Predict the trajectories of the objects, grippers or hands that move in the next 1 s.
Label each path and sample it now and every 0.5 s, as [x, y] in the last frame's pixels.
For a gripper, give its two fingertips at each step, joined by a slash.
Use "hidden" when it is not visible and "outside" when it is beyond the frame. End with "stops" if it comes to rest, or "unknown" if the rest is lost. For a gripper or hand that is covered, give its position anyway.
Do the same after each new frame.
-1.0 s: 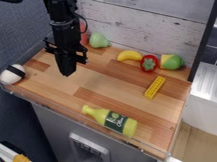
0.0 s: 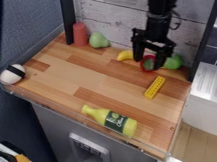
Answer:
robot gripper: [137, 61]/[156, 69] [149, 65]/[172, 74] [152, 78]/[175, 87]

